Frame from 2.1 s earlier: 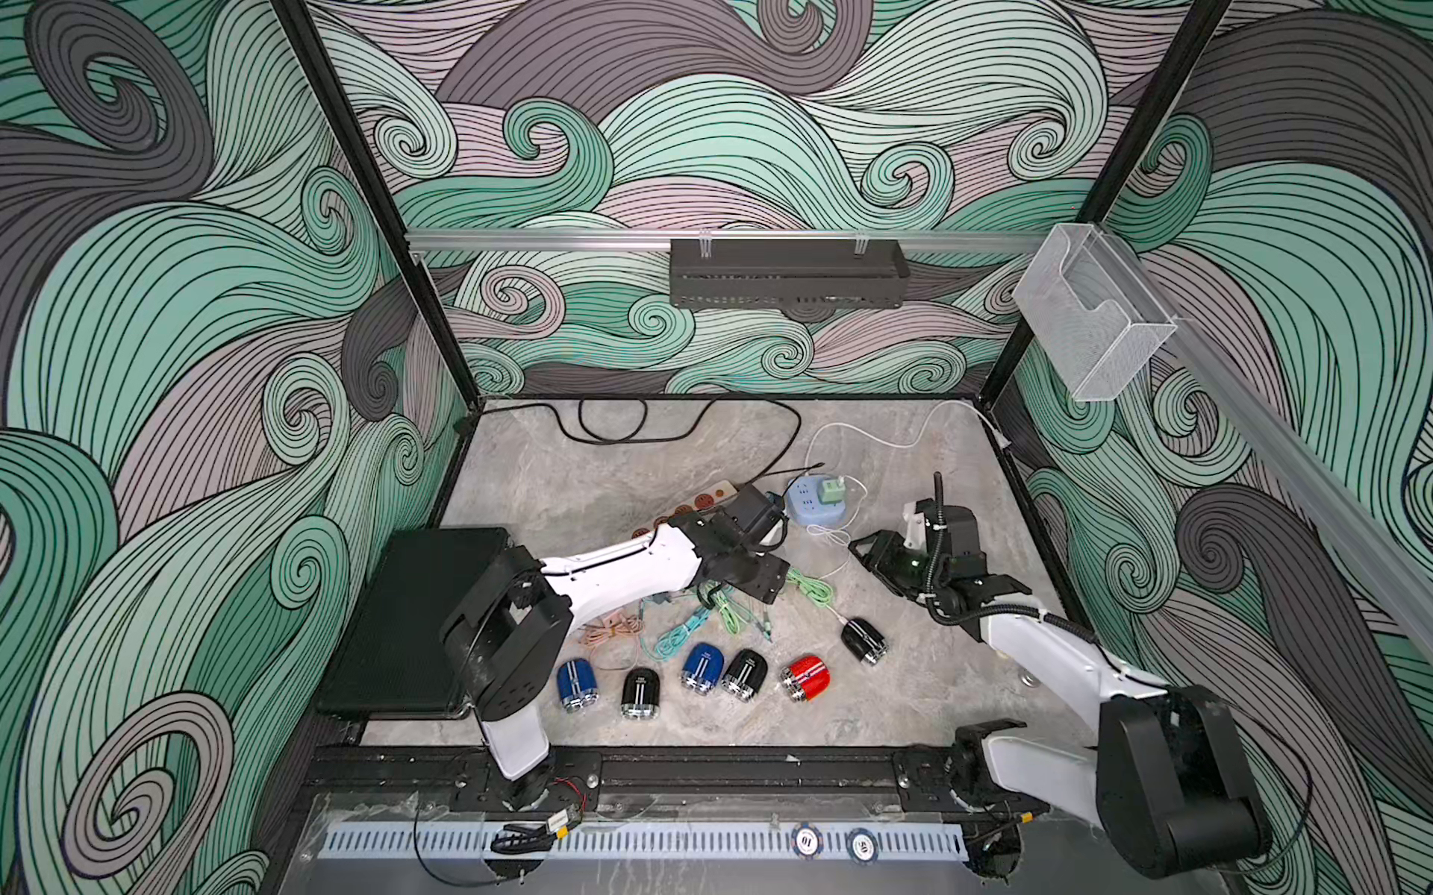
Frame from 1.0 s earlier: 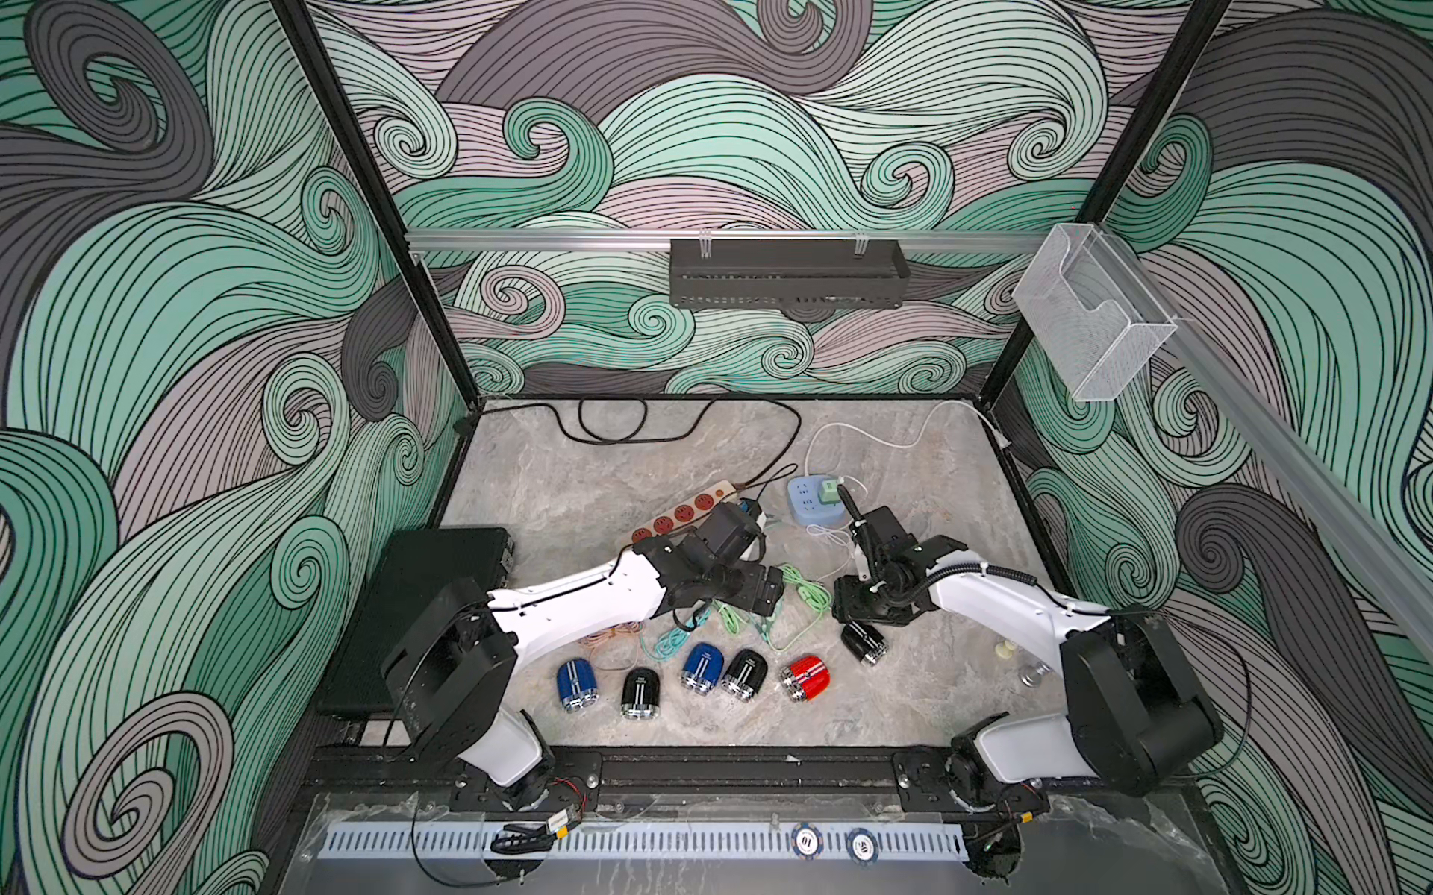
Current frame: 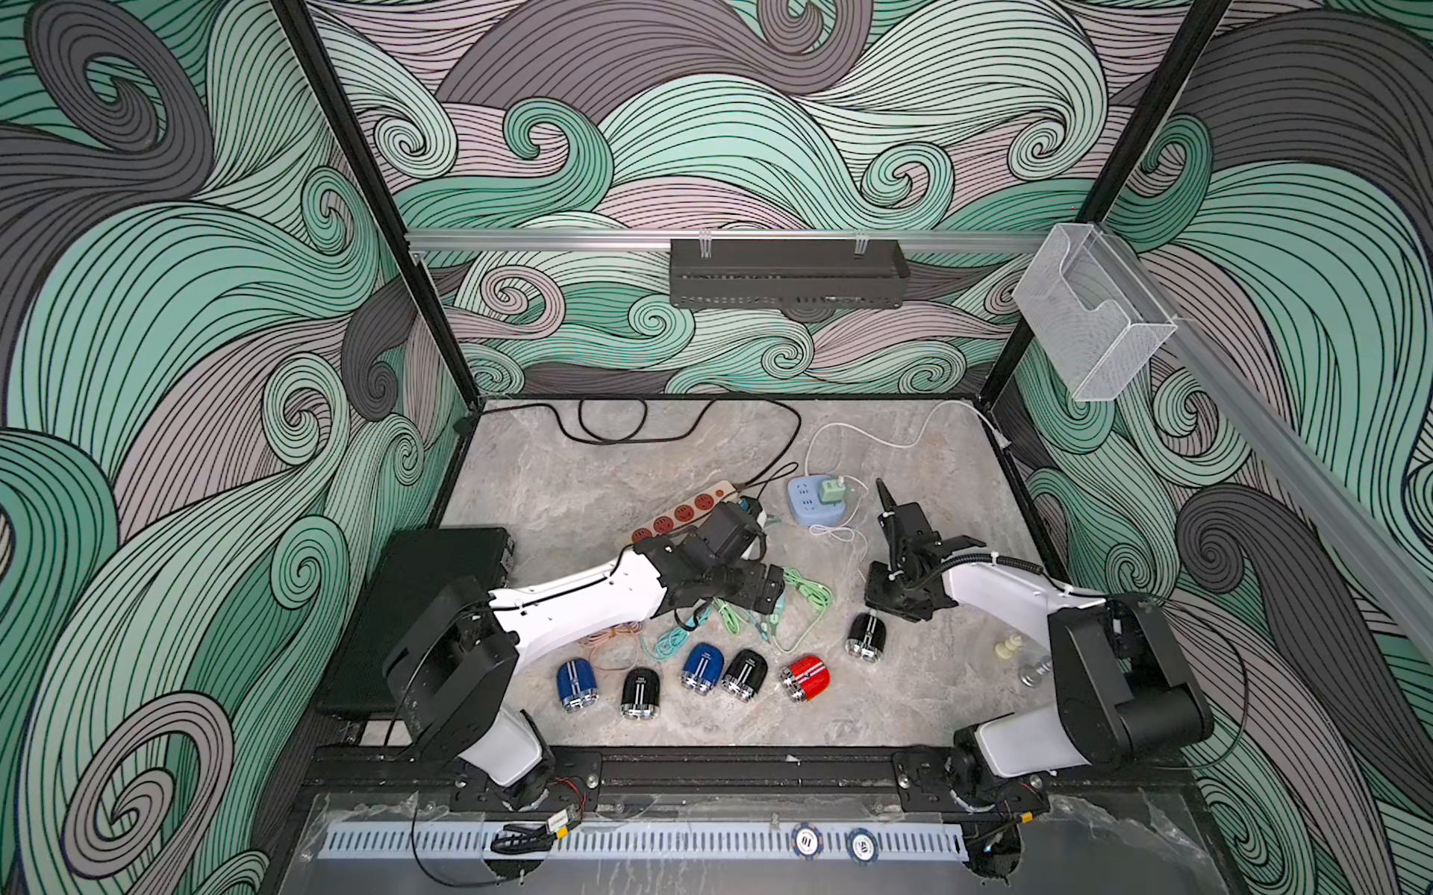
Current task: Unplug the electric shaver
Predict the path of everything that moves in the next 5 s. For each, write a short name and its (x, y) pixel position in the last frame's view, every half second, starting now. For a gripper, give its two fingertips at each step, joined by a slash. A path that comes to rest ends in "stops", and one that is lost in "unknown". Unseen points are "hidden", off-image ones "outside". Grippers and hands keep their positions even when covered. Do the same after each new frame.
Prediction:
black electric shaver: (867, 635) (867, 635) (867, 635) (867, 635) (867, 638) (865, 640) (864, 642) (846, 639) hidden hidden (781, 604)
robot's left gripper: (732, 570)/(781, 588) (757, 572)/(803, 594) (787, 603)/(833, 627) (822, 614)/(870, 635) (844, 616)/(889, 636) (844, 622)/(885, 642) (826, 622)/(857, 641) (812, 614)/(840, 636) (758, 596)/(787, 614) (746, 579)/(775, 596) (767, 583)/(794, 603)
robot's right gripper: (867, 600)/(888, 607) (861, 578)/(880, 588) (880, 574)/(900, 582) (912, 582)/(936, 589) (932, 590)/(958, 598) (940, 590)/(966, 599) (941, 591)/(966, 599) (929, 590)/(953, 598) (873, 566)/(891, 575) (833, 560)/(843, 571) (800, 560)/(809, 571)

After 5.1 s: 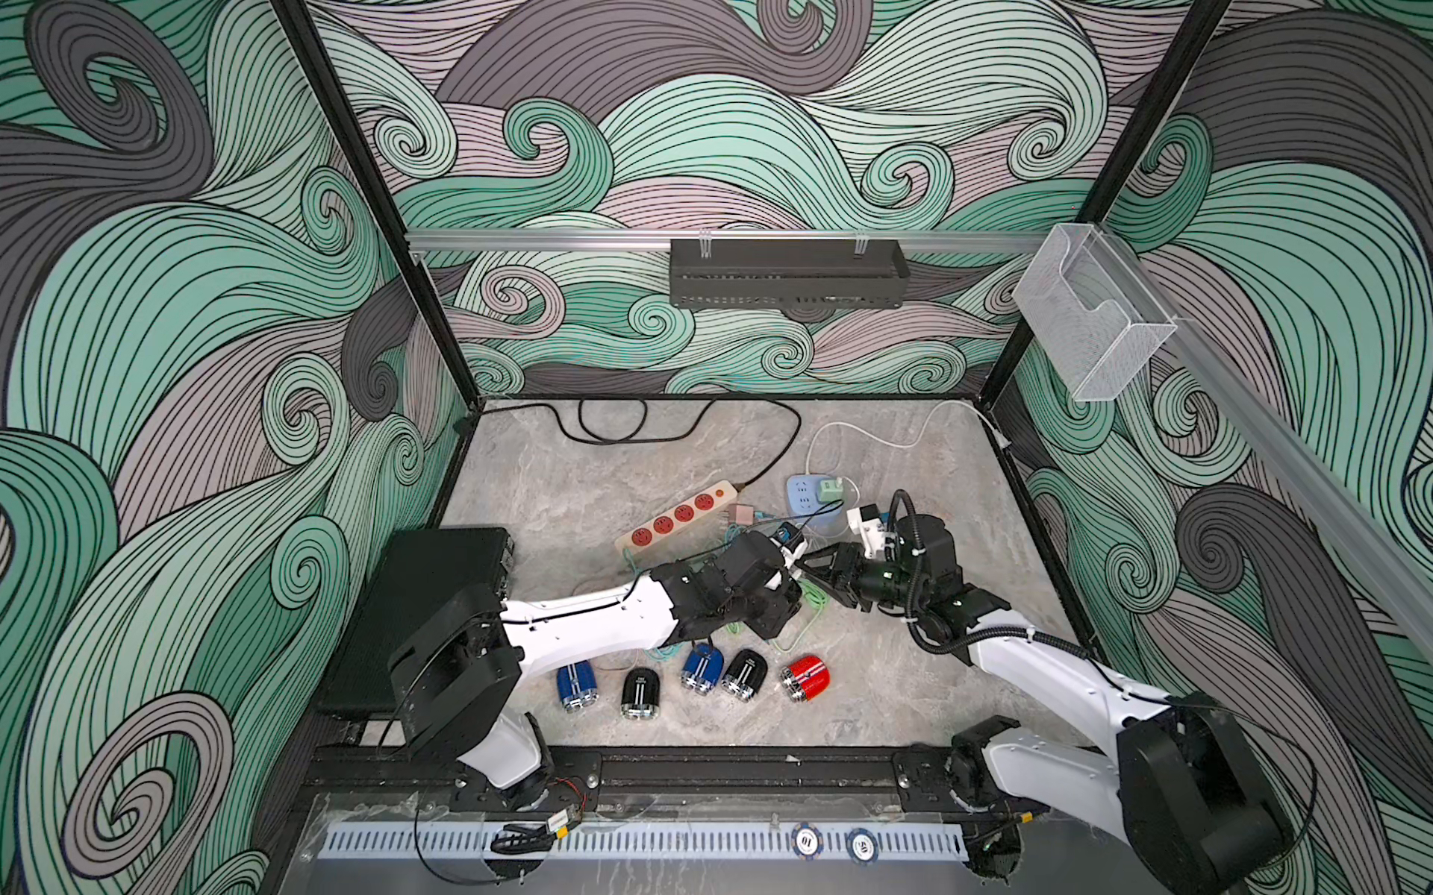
black electric shaver: (781, 604) (790, 600) (788, 607) (784, 616) (778, 624) (781, 634) (842, 658) (861, 672) stops
robot's left gripper: (770, 584)/(796, 606) (781, 582)/(806, 604) (781, 586)/(806, 607) (796, 591)/(819, 613) (770, 612)/(795, 633) (767, 620)/(790, 641) (835, 641)/(858, 668) (850, 662)/(873, 690) (856, 664)/(881, 696) (828, 643)/(863, 689) (764, 584)/(811, 618)
robot's right gripper: (796, 561)/(805, 573) (796, 564)/(799, 568) (801, 568)/(801, 569) (820, 574)/(821, 574) (845, 565)/(846, 566) (848, 562)/(849, 562) (879, 581)/(880, 582) (899, 587)/(901, 588) (902, 586)/(903, 587) (882, 579)/(883, 580) (851, 553)/(868, 559)

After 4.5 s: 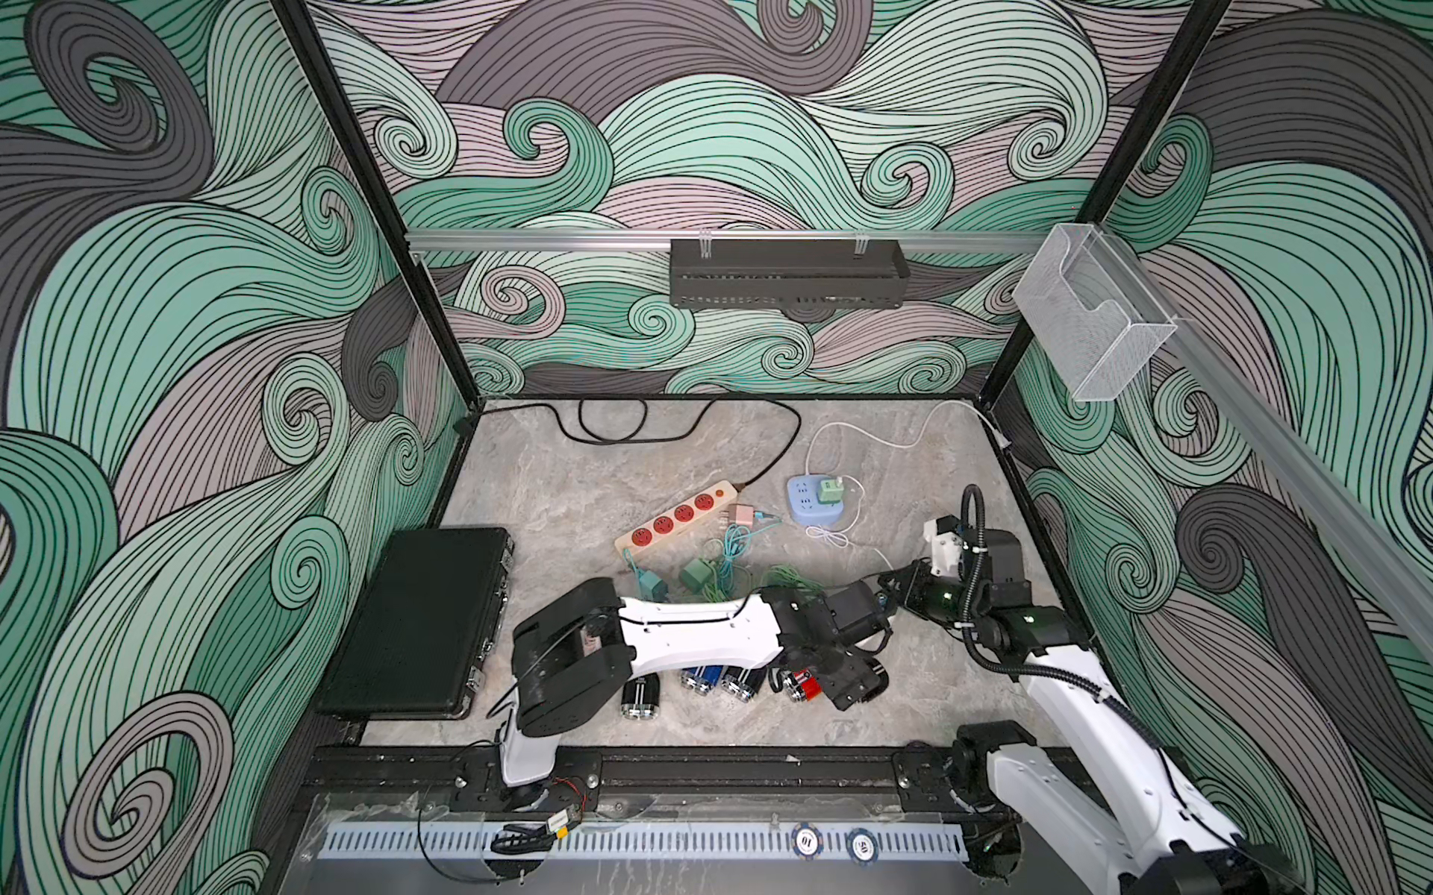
green charger plug: (831, 490) (831, 490) (831, 490) (831, 490) hidden hidden hidden (839, 522) (836, 529) stops
light blue power socket: (815, 501) (815, 501) (815, 501) (815, 501) (815, 501) (815, 501) (820, 510) (824, 524) (819, 529) stops
white charging cable: (846, 537) (840, 545) (836, 550) (835, 550) (837, 550) (839, 552) (852, 562) (867, 576) (872, 588) (876, 599) (879, 602)
robot's left gripper: (826, 639)/(861, 685) (761, 579)/(809, 612) (745, 560)/(798, 580) (740, 559)/(794, 574) (737, 566)/(790, 580) (738, 566)/(791, 579) (728, 552)/(772, 554) (752, 547)/(788, 537) (779, 542)/(802, 530) stops
robot's right gripper: (880, 580)/(881, 581) (854, 548)/(871, 554) (843, 501)/(860, 506) (827, 486)/(851, 488) (818, 485)/(844, 484) (818, 488)/(837, 486) (830, 498)/(849, 496) (832, 519)/(851, 520) (826, 524)/(844, 526) stops

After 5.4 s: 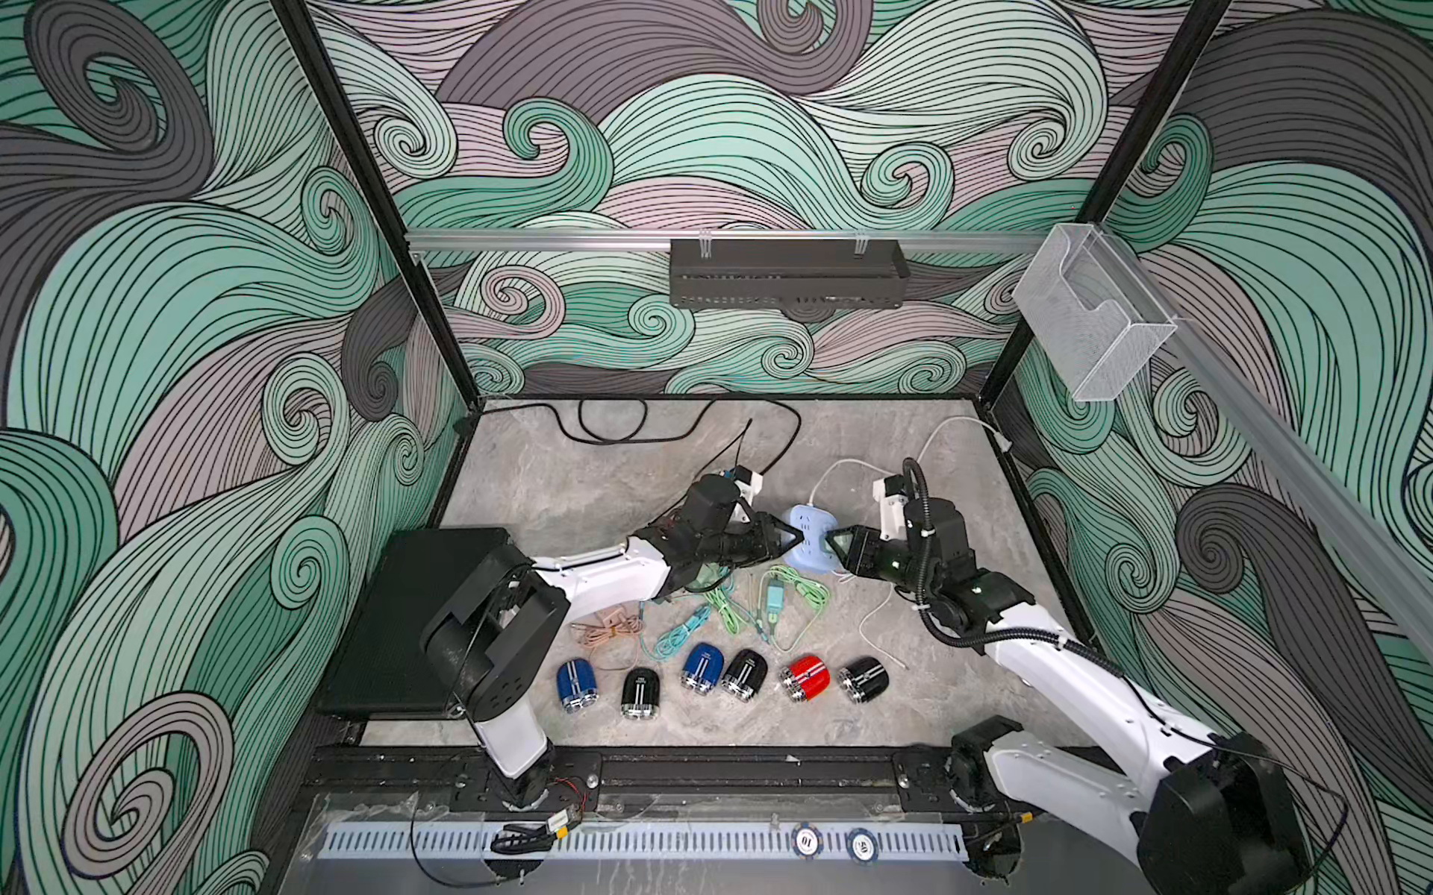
green charger plug: (837, 541) (853, 539) (855, 573) (857, 606) stops
light blue power socket: (813, 539) (784, 544) (799, 533) (814, 521) stops
robot's left gripper: (786, 540)/(797, 536) (765, 547)/(777, 543) (787, 517)/(797, 514) (797, 519)/(807, 515) (802, 516)/(812, 513) (807, 517)/(818, 513) (808, 515)/(819, 511) (792, 526)/(822, 516) (774, 512)/(810, 510) (663, 507)/(718, 512) (539, 536)/(596, 526)
robot's right gripper: (831, 536)/(847, 539) (842, 530)/(860, 534) (853, 582)/(872, 586) (851, 616)/(871, 620) (855, 614)/(884, 620) (856, 594)/(898, 602) (852, 593)/(896, 600) (852, 594)/(896, 601) (850, 582)/(893, 588) (852, 552)/(899, 556) (878, 518)/(934, 522)

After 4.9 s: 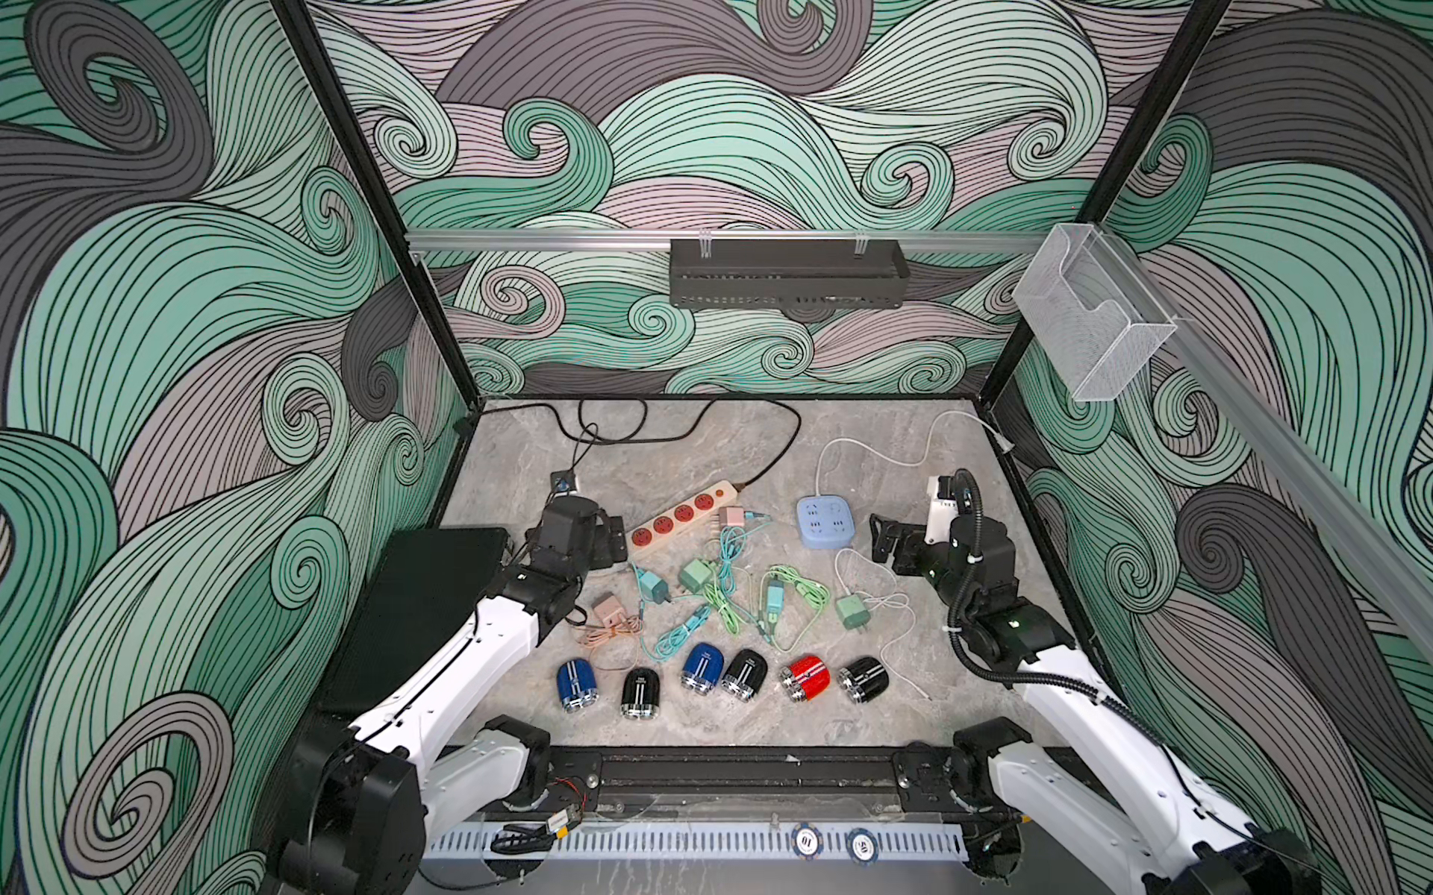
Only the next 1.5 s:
robot's left gripper: (558, 531)/(615, 524) (515, 533)/(572, 526) (523, 525)/(575, 518) (532, 520)/(583, 516)
robot's right gripper: (872, 518)/(927, 521) (894, 510)/(953, 515) (903, 519)/(960, 524) (891, 515)/(943, 517)

